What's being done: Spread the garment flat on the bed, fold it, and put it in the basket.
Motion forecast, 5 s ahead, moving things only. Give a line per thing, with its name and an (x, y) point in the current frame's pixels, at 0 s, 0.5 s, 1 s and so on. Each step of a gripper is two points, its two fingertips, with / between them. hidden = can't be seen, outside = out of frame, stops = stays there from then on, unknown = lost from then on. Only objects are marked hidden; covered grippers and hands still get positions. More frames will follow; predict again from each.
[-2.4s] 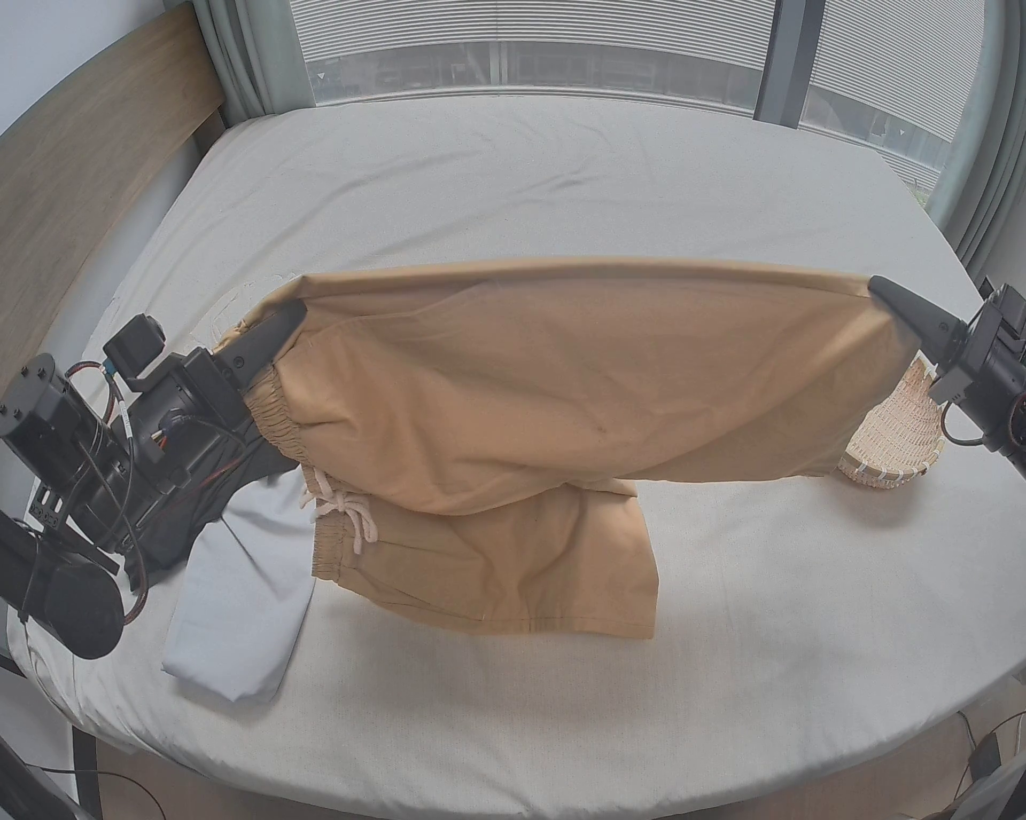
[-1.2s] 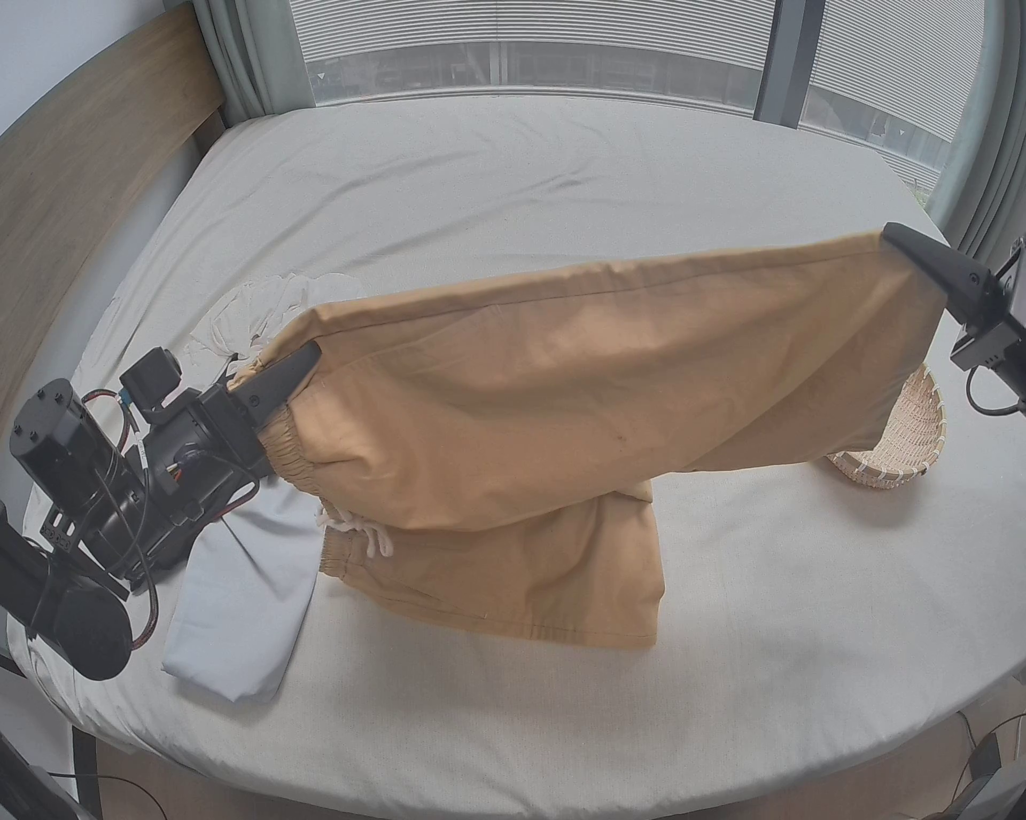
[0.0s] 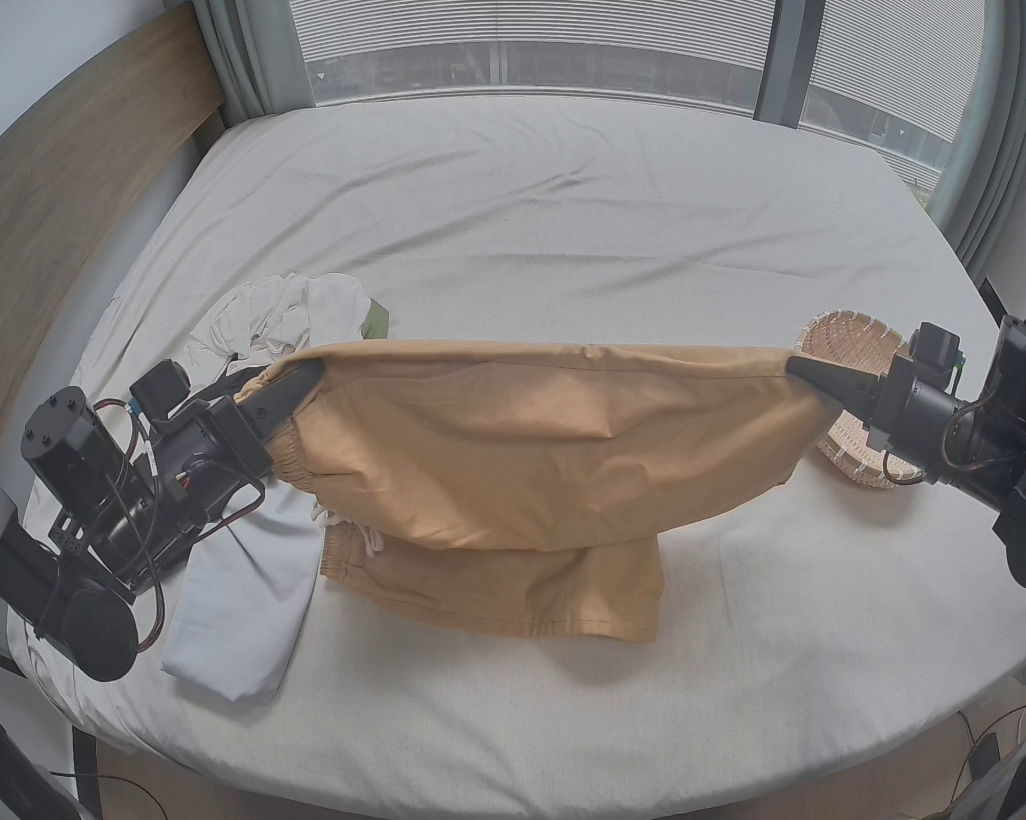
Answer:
tan drawstring shorts: (532, 471) (531, 466) (548, 448) (543, 440) (530, 460) (520, 476) stops
robot's left gripper: (316, 365)/(319, 364) (328, 350)/(330, 349) (354, 315)/(357, 314) (368, 301)/(378, 297) (354, 332)/(402, 307) (333, 382)/(386, 358) (305, 479)/(360, 468) (308, 542)/(365, 539) (317, 559)/(373, 555) (325, 547)/(378, 540) (345, 557)/(349, 556)
robot's right gripper: (792, 358)/(792, 360) (795, 342)/(796, 344) (784, 314)/(785, 315) (756, 293)/(757, 295) (743, 314)/(767, 340) (744, 414)/(773, 432) (696, 534)/(734, 539) (653, 590)/(696, 587) (633, 593)/(679, 590) stops

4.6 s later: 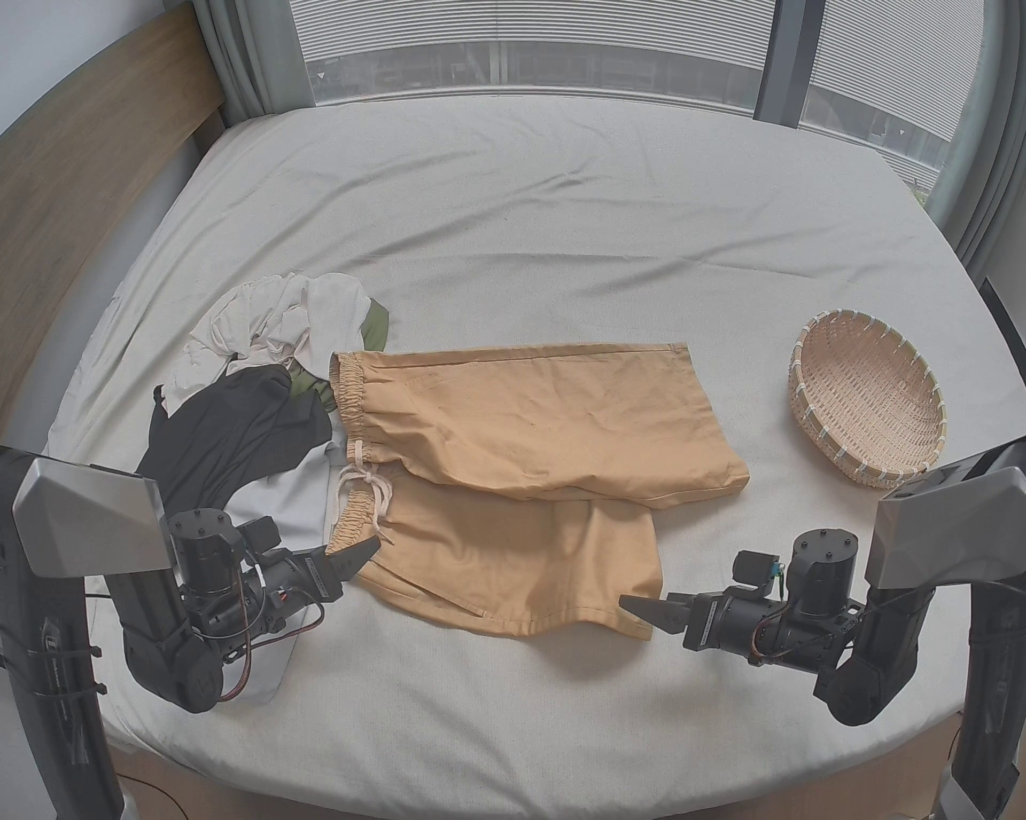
tan drawstring shorts: (521, 480) (517, 484) (515, 487) (518, 489) (521, 495) (523, 499) (524, 504) (524, 506) (524, 508) (524, 509) (515, 500)
robot's left gripper: (332, 547)/(375, 542) (335, 563)/(339, 562) (315, 573)/(320, 572) (317, 574)/(321, 573) (317, 573)/(322, 573) (301, 580)/(335, 575) (290, 547)/(344, 539) (351, 551)/(410, 551) (352, 565)/(411, 566) (351, 572)/(410, 573) (349, 577)/(408, 578)
robot's right gripper: (625, 594)/(672, 592) (627, 596)/(674, 593) (619, 597)/(665, 593) (656, 599)/(658, 598) (697, 612)/(699, 612) (688, 619)/(690, 619) (676, 613)/(679, 613) (658, 605)/(704, 593) (636, 607)/(679, 594) (666, 611)/(668, 610) (602, 584)/(604, 583)

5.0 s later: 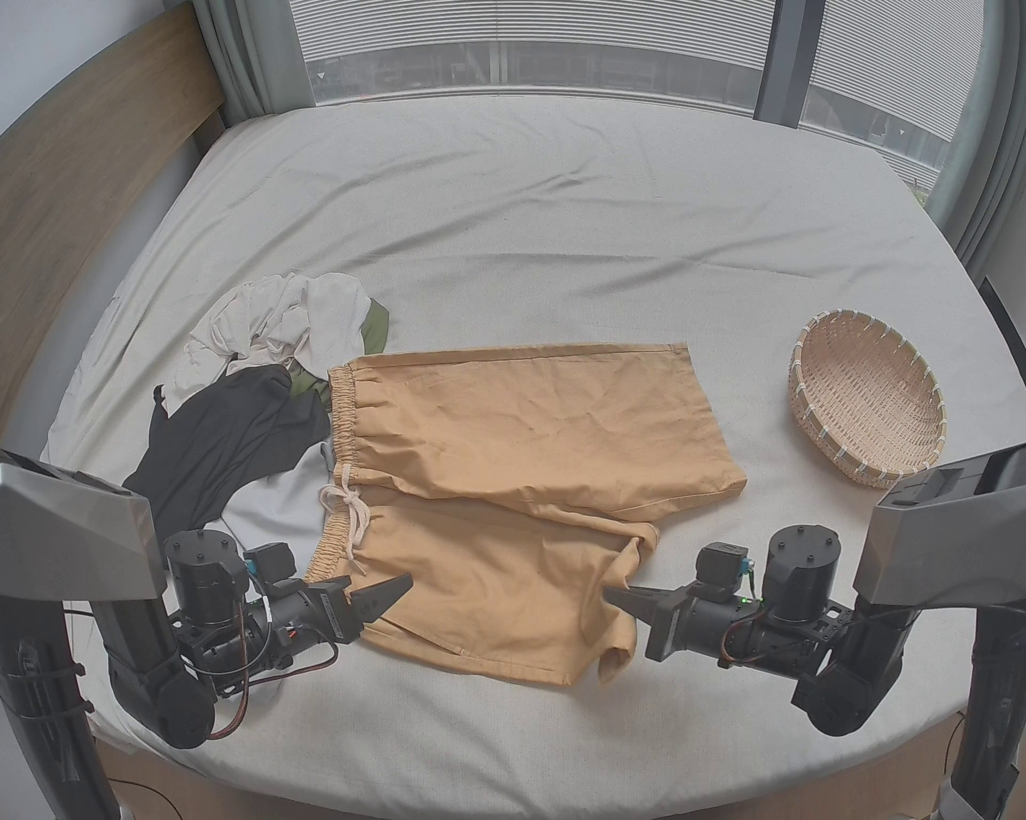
robot's right gripper: (602, 584)/(604, 583) (538, 599)/(540, 597) (558, 573)/(613, 552) (618, 556)/(673, 545) (621, 552)/(662, 546) (644, 556)/(647, 555) (603, 539)/(607, 538) (527, 524)/(531, 523) (501, 524)/(540, 511) (560, 531)/(616, 514) (580, 579)/(635, 550)

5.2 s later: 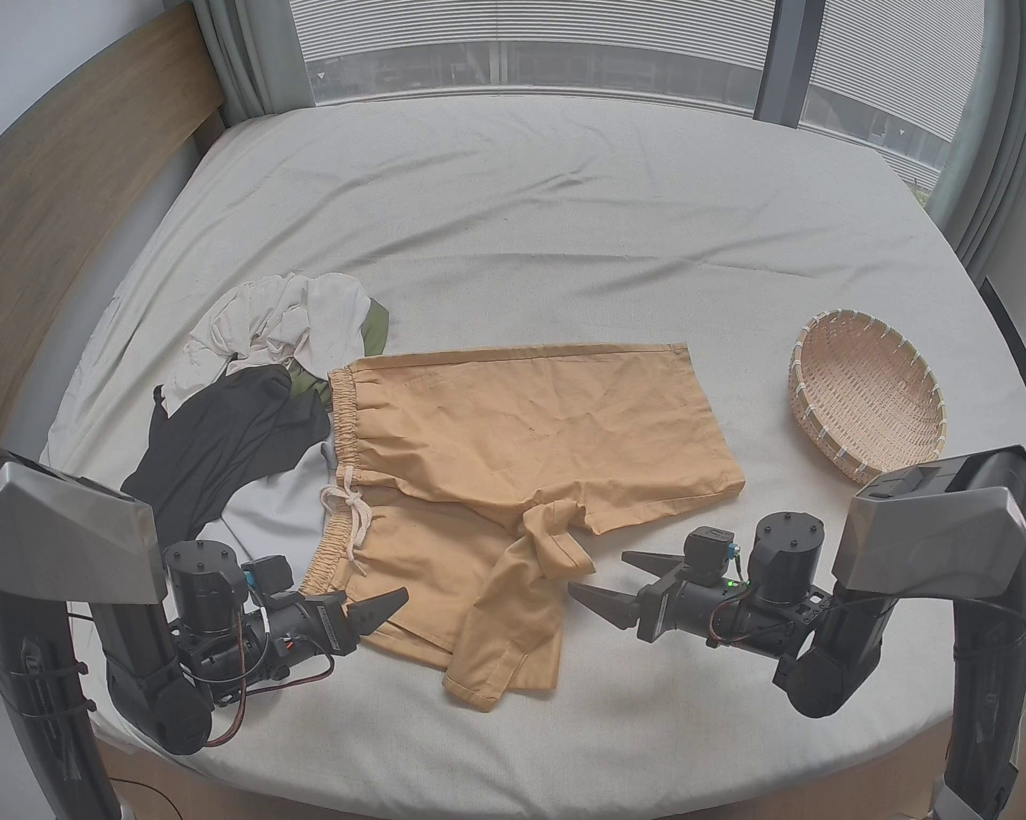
tan drawstring shorts: (507, 500) (507, 500) (510, 500) (516, 504) (523, 509) (526, 511) (526, 511) (526, 511) (532, 513) (539, 518) (540, 519)
robot's right gripper: (570, 579)/(623, 550) (580, 567)/(586, 563) (639, 598)/(642, 597) (730, 545)/(732, 544) (745, 501)/(748, 501) (701, 557)/(742, 557) (654, 606)/(701, 614) (665, 608)/(671, 610) (708, 584)/(710, 585) (753, 567)/(755, 568) (732, 560)/(777, 575)

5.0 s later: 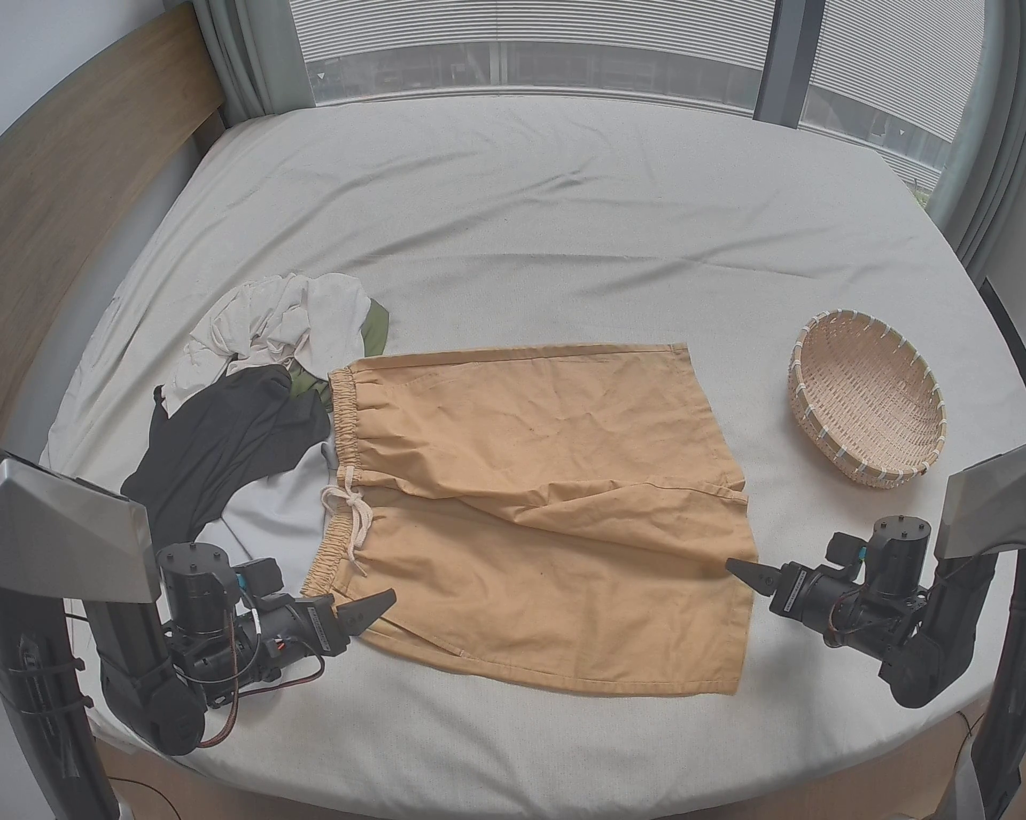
tan drawstring shorts: (540, 519) (540, 519) (540, 519) (540, 519) (540, 519) (540, 519) (540, 519) (540, 519) (542, 521) (542, 543) (543, 545)
robot's left gripper: (329, 597)/(388, 595) (295, 607)/(350, 598) (311, 597)/(362, 585) (324, 596)/(328, 595) (298, 589)/(347, 570) (321, 576)/(327, 574) (324, 579)/(329, 577) (325, 577)/(330, 576) (326, 602)/(330, 601) (313, 659)/(318, 659) (317, 664)/(321, 664)
robot's right gripper: (732, 560)/(777, 575) (733, 561)/(779, 574) (730, 567)/(776, 580) (727, 590)/(774, 600) (719, 599)/(766, 607) (717, 611)/(765, 618) (697, 661)/(748, 664) (712, 673)/(721, 674) (732, 657)/(735, 657) (745, 689)/(748, 688) (751, 681)/(754, 681)

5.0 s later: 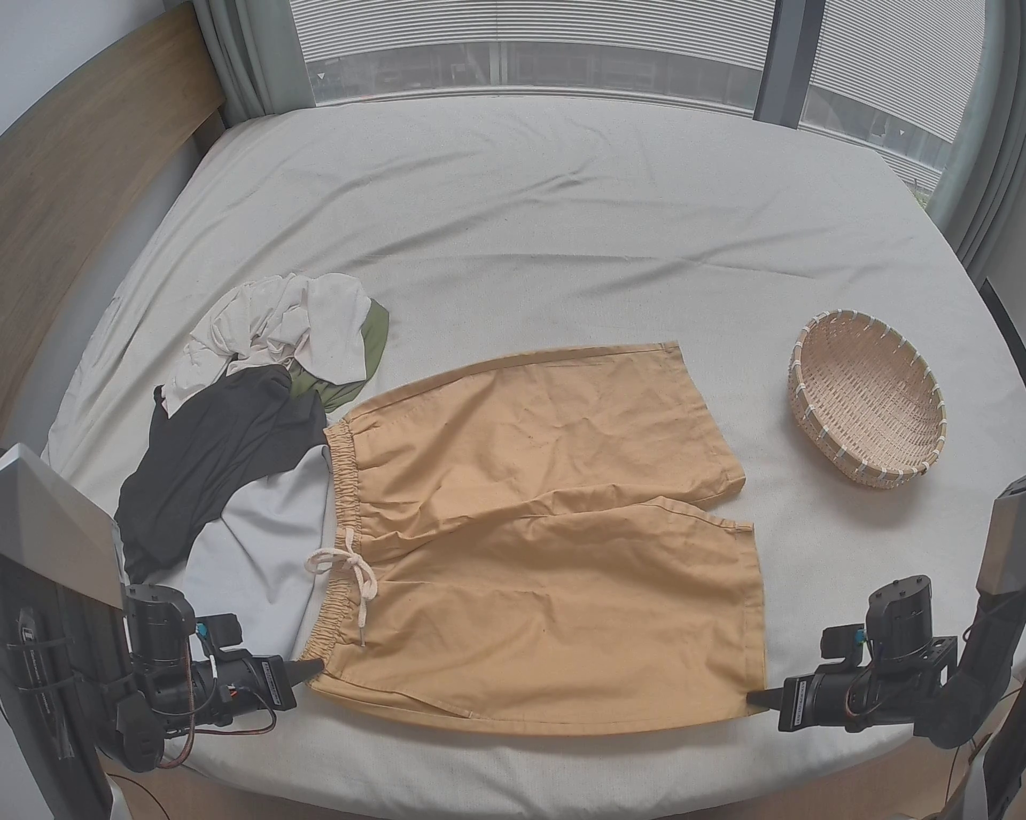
tan drawstring shorts: (543, 548) (534, 508) (533, 465) (541, 443) (544, 447) (548, 451) (547, 452) (541, 449) stops
robot's left gripper: (317, 665)/(321, 665) (299, 578)/(303, 577) (272, 456)/(275, 455) (276, 443)/(280, 441) (278, 475)/(281, 473) (283, 490)/(286, 488) (284, 458)/(288, 456) (288, 428)/(292, 425) (308, 437)/(311, 434) (309, 420)/(313, 417) (281, 435)/(320, 393)
robot's right gripper: (751, 687)/(754, 686) (768, 566)/(770, 566) (784, 424)/(786, 425) (797, 388)/(799, 389) (807, 424)/(808, 425) (822, 432)/(824, 433) (808, 396)/(810, 398) (765, 359)/(767, 361) (748, 355)/(750, 357) (728, 342)/(731, 344) (709, 341)/(752, 373)

